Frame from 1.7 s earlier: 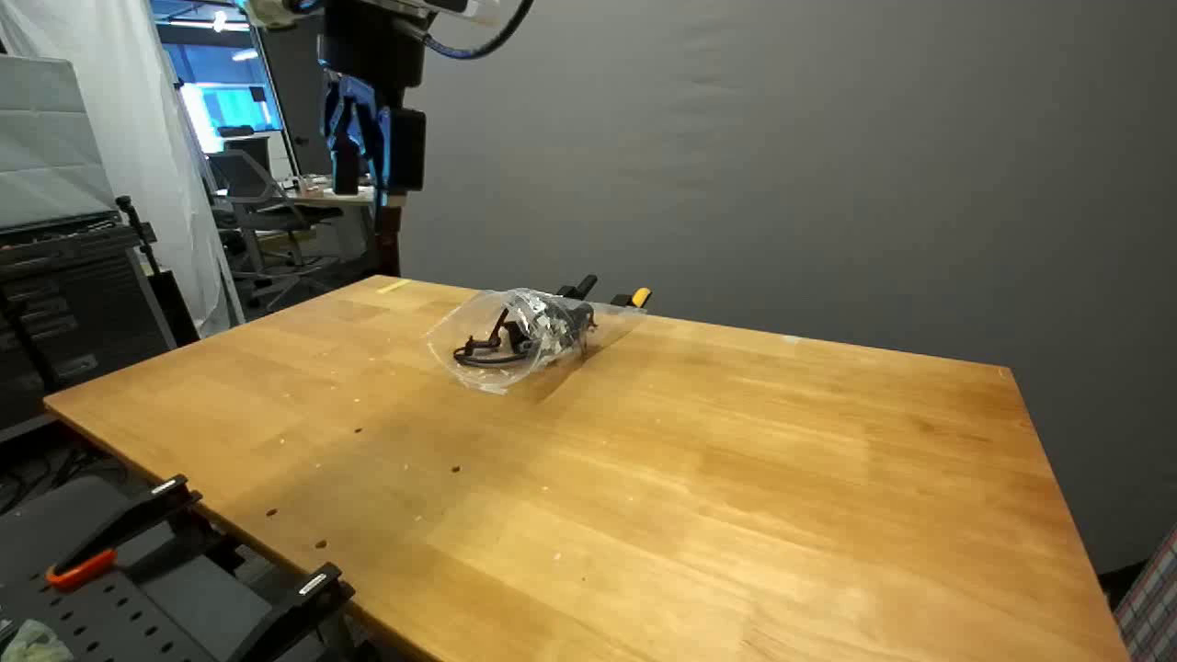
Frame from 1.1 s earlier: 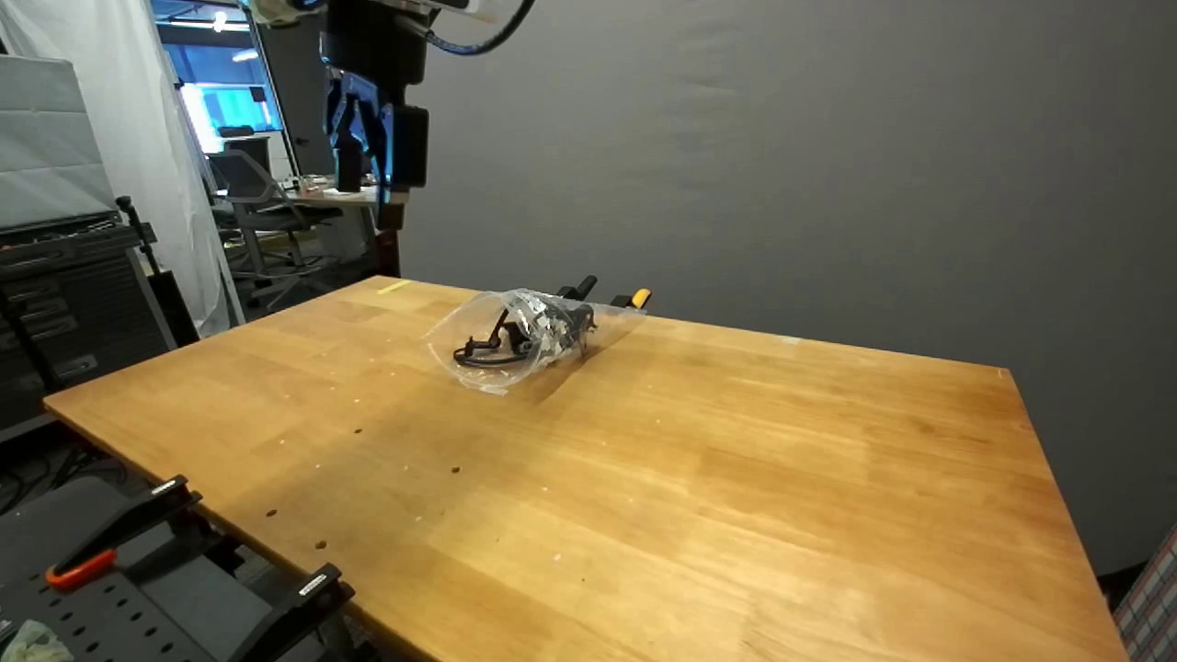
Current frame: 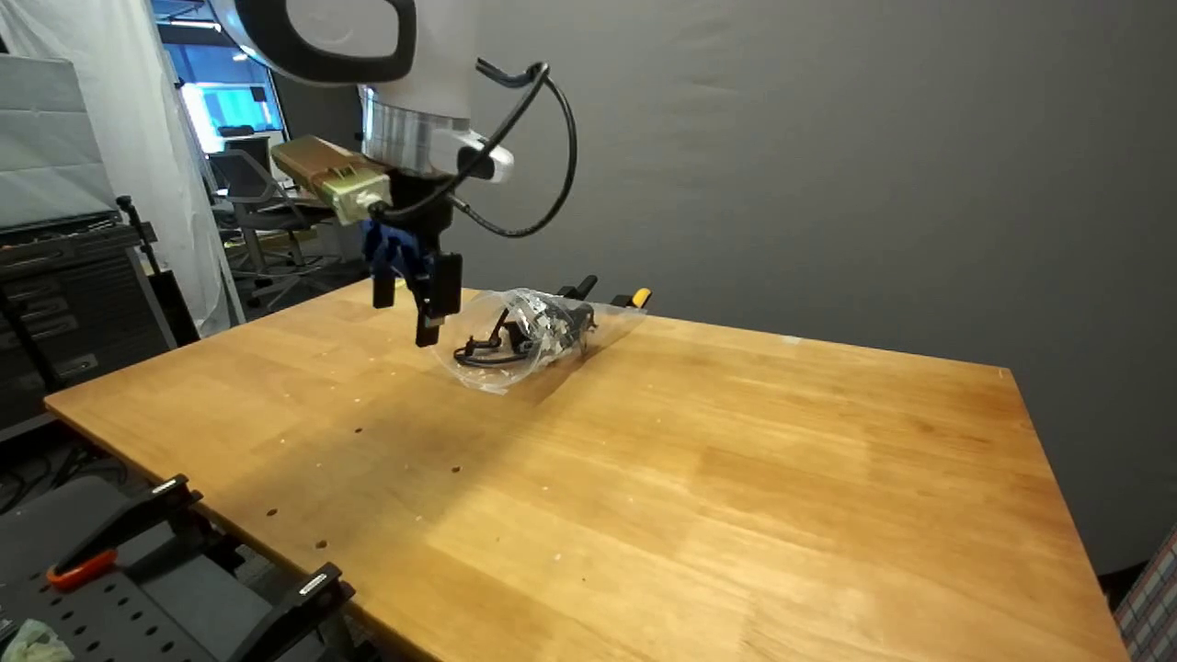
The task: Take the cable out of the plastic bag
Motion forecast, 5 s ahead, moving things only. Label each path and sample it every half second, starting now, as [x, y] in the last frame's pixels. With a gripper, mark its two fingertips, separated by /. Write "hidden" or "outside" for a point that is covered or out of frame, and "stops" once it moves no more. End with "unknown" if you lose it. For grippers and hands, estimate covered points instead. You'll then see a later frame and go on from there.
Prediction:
gripper: [427, 345]/[385, 311] [459, 366]/[414, 336] [477, 360]/[431, 335] [495, 363]/[449, 338] [511, 350]/[470, 319] [516, 355]/[478, 320] [512, 378]/[476, 339] [522, 362]/[486, 324] [529, 372]/[497, 331] [531, 358]/[502, 316] [524, 359]/[512, 339]

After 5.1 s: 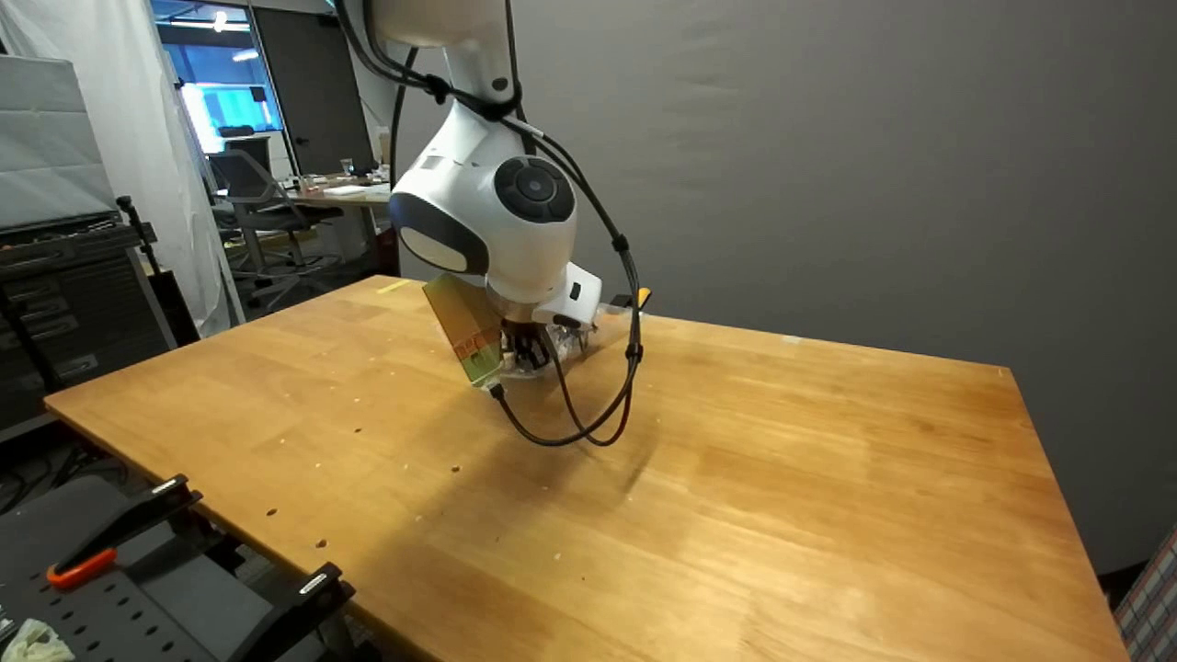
black cable harness: [535, 333] [533, 336] [516, 343] [493, 350] [465, 356] [450, 358] [478, 281] [482, 294] [460, 278] [452, 289] [475, 312]
gripper: [521, 360]/[514, 348] [518, 360]/[516, 355] [479, 376]/[477, 371] [460, 370]/[458, 365] [453, 354]/[450, 350] [410, 286]/[410, 285] [427, 161]/[429, 167] [431, 152]/[433, 161] [402, 158]/[404, 170] [415, 183]/[417, 192] [453, 239]/[453, 244]

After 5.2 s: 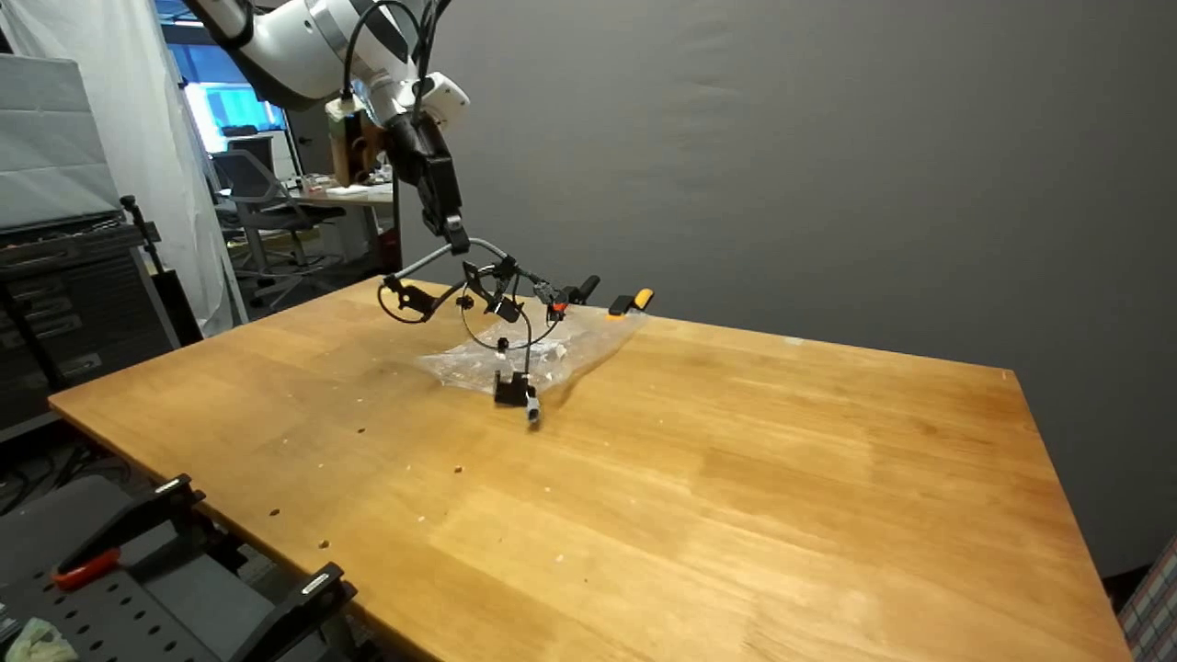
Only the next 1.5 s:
gripper: [464, 247]/[464, 251] [503, 275]/[501, 275] [500, 286]/[491, 279] [474, 280]/[449, 258]

